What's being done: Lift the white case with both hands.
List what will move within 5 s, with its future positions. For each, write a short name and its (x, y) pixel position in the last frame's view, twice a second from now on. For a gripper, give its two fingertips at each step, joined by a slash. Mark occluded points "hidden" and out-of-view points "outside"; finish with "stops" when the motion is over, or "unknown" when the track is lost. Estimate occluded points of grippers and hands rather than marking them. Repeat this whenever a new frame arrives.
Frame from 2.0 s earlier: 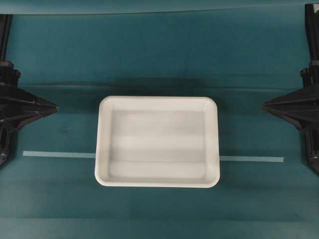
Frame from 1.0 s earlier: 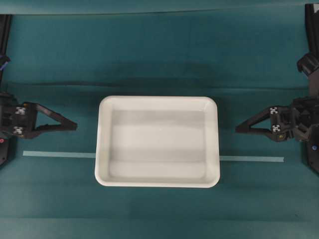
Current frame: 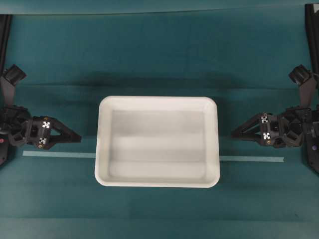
white rectangular case: (158, 141) (158, 141) (158, 142) (158, 142) (158, 142) (157, 142) (157, 142) (159, 138) (160, 132) (163, 127) (166, 118)
left gripper: (80, 138)/(81, 139) (85, 131)/(87, 133) (94, 135)/(95, 136) (103, 138)/(104, 140) (106, 138)/(106, 140) (104, 136)/(104, 137) (102, 134)/(102, 135) (102, 130)/(102, 132) (99, 124)/(99, 126) (98, 117)/(98, 118) (94, 106)/(94, 107)
right gripper: (232, 134)/(231, 136) (230, 141)/(228, 142) (220, 139)/(219, 140) (210, 136)/(210, 138) (207, 137)/(207, 138) (208, 139)/(209, 141) (210, 142)/(211, 143) (215, 136)/(216, 138) (219, 130)/(220, 131) (228, 124)/(229, 126) (238, 115)/(239, 117)

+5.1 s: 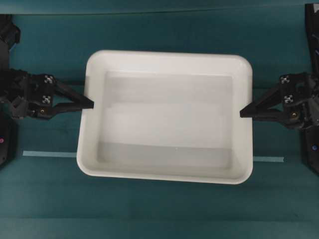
white rectangular case: (167, 116) (171, 101) (176, 87) (176, 89) (174, 112) (172, 128) (167, 135) (162, 140) (160, 141) (158, 141) (157, 142)
left gripper: (93, 104)/(93, 106) (87, 87)/(87, 89) (79, 70)/(79, 72) (82, 74)/(82, 75) (97, 100)/(97, 101) (106, 119)/(106, 120) (107, 128)/(107, 129) (107, 133)/(106, 135) (106, 134)/(105, 136) (104, 134)/(103, 136) (103, 134)/(99, 137)
right gripper: (240, 114)/(241, 115) (256, 96)/(257, 97) (273, 82)/(273, 83) (270, 85)/(271, 87) (251, 110)/(252, 112) (236, 126)/(237, 127) (225, 132)/(226, 133) (217, 137)/(218, 138) (215, 138)/(216, 140) (212, 138)/(214, 139) (212, 138)/(217, 141)

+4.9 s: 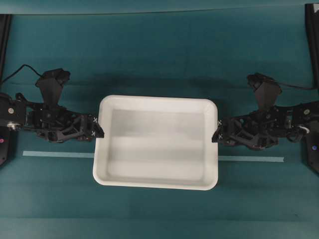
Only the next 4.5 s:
left gripper: (104, 134)/(101, 137) (99, 132)/(92, 136) (85, 121)/(81, 122) (71, 115)/(69, 101) (59, 112)/(59, 88) (47, 110)/(50, 80) (45, 112)/(48, 80) (46, 113)/(49, 82) stops
right gripper: (212, 139)/(216, 141) (214, 133)/(221, 136) (223, 116)/(227, 117) (237, 110)/(239, 96) (251, 109)/(251, 84) (263, 109)/(262, 79) (267, 112)/(266, 81) (268, 114)/(266, 83) stops

